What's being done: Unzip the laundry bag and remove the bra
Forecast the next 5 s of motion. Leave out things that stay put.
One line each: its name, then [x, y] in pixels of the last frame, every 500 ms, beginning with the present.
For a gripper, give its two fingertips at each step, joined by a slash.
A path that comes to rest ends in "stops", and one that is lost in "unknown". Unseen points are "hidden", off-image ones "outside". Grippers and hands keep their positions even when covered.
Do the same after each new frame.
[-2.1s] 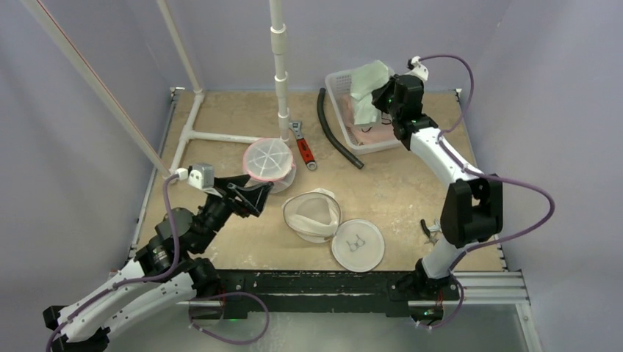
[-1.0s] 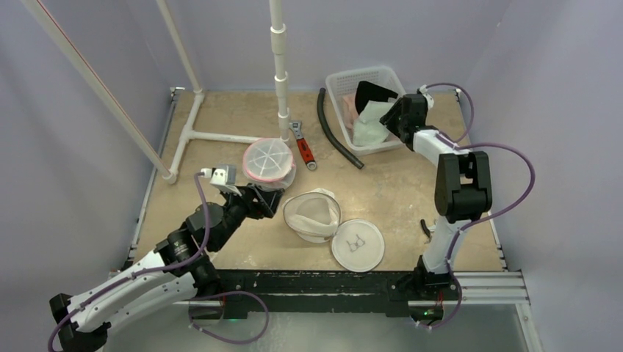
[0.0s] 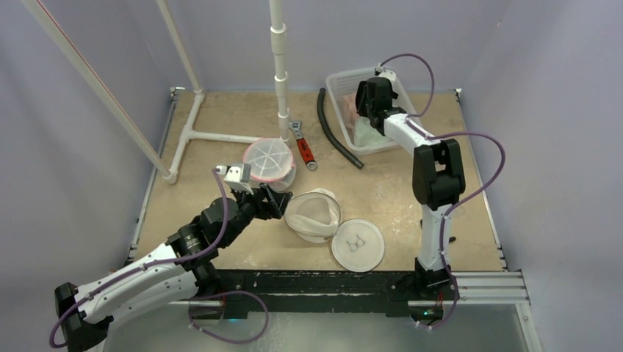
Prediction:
black bra: [373, 98] [372, 99] [371, 99] [371, 96] [369, 95] [369, 95] [368, 96] [364, 95] stops
robot's right gripper: [362, 106]/[368, 107] [372, 118]/[377, 120] [372, 106]/[384, 111] [359, 94]/[374, 98] [356, 95]/[372, 97] [356, 96]/[368, 97] [362, 102]/[363, 102] [352, 94]/[353, 95] [343, 90]/[359, 91] [364, 84]/[369, 85] [367, 111]/[372, 112]

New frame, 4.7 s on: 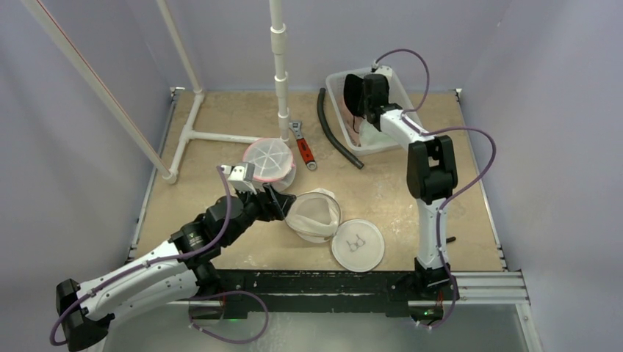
robot's left gripper: [276, 194]/[294, 196] [275, 194]/[293, 196] [276, 197]/[294, 199] [277, 198]/[295, 199] [276, 200]/[294, 201] [276, 200]/[294, 201] [294, 211]/[313, 222] [339, 250]/[342, 270] [362, 257]/[362, 276] [366, 266]/[366, 268] [373, 245]/[373, 246]
robot's right gripper: [364, 102]/[369, 103] [375, 117]/[379, 118] [376, 81]/[388, 85] [380, 109]/[397, 117] [379, 121]/[397, 129] [368, 121]/[385, 128] [378, 107]/[396, 115] [381, 167]/[397, 176] [386, 172]/[401, 181] [387, 174]/[403, 182] [402, 156]/[420, 165]

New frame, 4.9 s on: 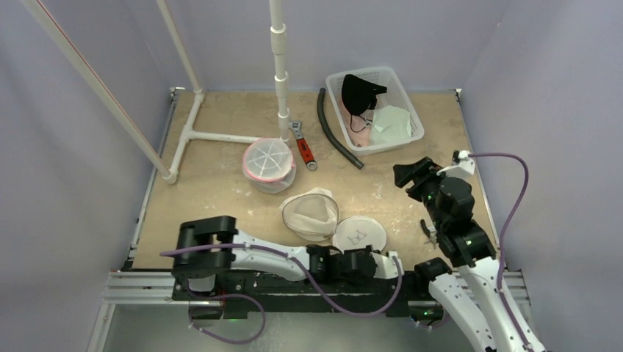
white round laundry bag with bra logo: [334, 227] [337, 221] [329, 212] [322, 217] [320, 215] [320, 214] [320, 214] [317, 184] [313, 149] [311, 188] [287, 188]
robot's left gripper: [368, 256]/[369, 257] [359, 211]/[360, 212] [315, 194]/[315, 194] [292, 203]/[293, 203] [290, 198]/[291, 198] [291, 196]/[291, 196] [292, 197]/[292, 197] [293, 198]/[293, 198] [260, 184]/[266, 181] [239, 176]/[254, 173] [230, 173]/[246, 168]
robot's right gripper: [396, 165]/[413, 174] [401, 156]/[419, 164] [378, 178]/[393, 183] [359, 198]/[367, 204] [342, 219]/[348, 226] [330, 223]/[337, 231] [327, 215]/[333, 224] [328, 215]/[328, 215] [316, 153]/[316, 153] [324, 187]/[324, 187] [301, 188]/[301, 188]

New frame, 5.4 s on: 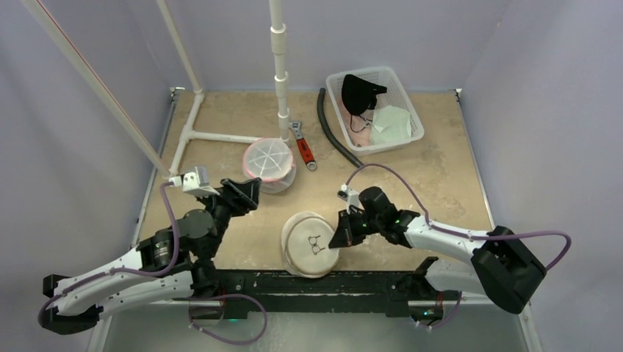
white round laundry bag with bra logo: [311, 244] [311, 241] [311, 240] [311, 240] [311, 239] [311, 239] [327, 215] [369, 191] [402, 181] stops
robot's left gripper: [241, 181]/[259, 178] [256, 193]/[274, 191] [292, 218]/[302, 220] [296, 233]/[302, 234] [294, 233]/[299, 234] [293, 233]/[299, 233] [292, 218]/[298, 218] [277, 210]/[284, 210] [274, 210]/[281, 210] [278, 213]/[286, 214] [284, 216]/[292, 216]
robot's right gripper: [329, 245]/[330, 245] [322, 229]/[335, 224] [331, 232]/[341, 229] [330, 228]/[342, 227] [326, 238]/[337, 238] [326, 242]/[330, 242] [342, 223]/[342, 223] [387, 197]/[388, 197] [419, 192]/[419, 192] [415, 176]/[426, 188] [407, 170]/[418, 178]

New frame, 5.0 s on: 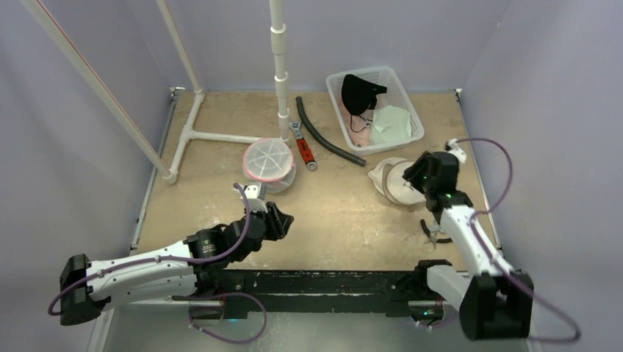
robot's left gripper: [284, 216]/[292, 217] [288, 219]/[296, 220] [290, 219]/[298, 220] [290, 220]/[298, 220] [291, 221]/[298, 222] [292, 222]/[299, 222] [292, 222]/[299, 223] [292, 222]/[300, 223] [292, 221]/[300, 222] [289, 221]/[296, 222] [272, 204]/[284, 204]
robot's right gripper: [405, 170]/[417, 179] [388, 177]/[404, 183] [384, 175]/[398, 179] [392, 177]/[392, 177] [390, 165]/[390, 165] [375, 165]/[375, 165] [367, 164]/[382, 168] [380, 167]/[381, 168] [379, 172]/[380, 173] [380, 170]/[384, 174] [339, 158]/[351, 155]

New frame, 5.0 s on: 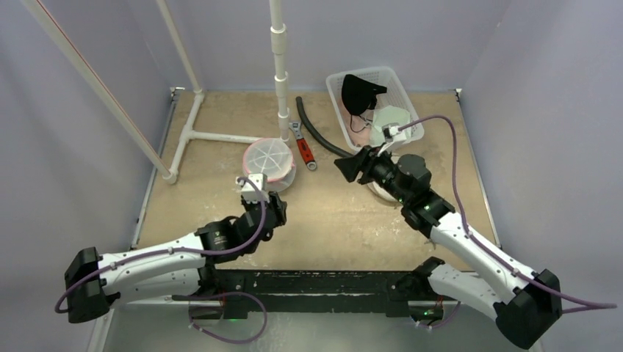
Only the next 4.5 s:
pink-trimmed mesh laundry bag: [269, 164] [269, 164] [269, 165] [273, 175] [298, 191] [305, 199] stops
robot's left gripper: [271, 202]/[284, 202] [244, 179]/[261, 167] [259, 186]/[267, 176] [271, 178]/[272, 178] [296, 189]/[296, 189] [302, 198]/[303, 198] [280, 203]/[290, 201] [280, 217]/[288, 210] [296, 228]/[307, 223] [297, 213]/[304, 209]
robot's right gripper: [336, 159]/[349, 157] [337, 193]/[348, 190] [339, 191]/[350, 188] [338, 193]/[355, 187] [342, 188]/[357, 180] [332, 212]/[344, 208] [326, 215]/[337, 214] [327, 205]/[338, 204] stops

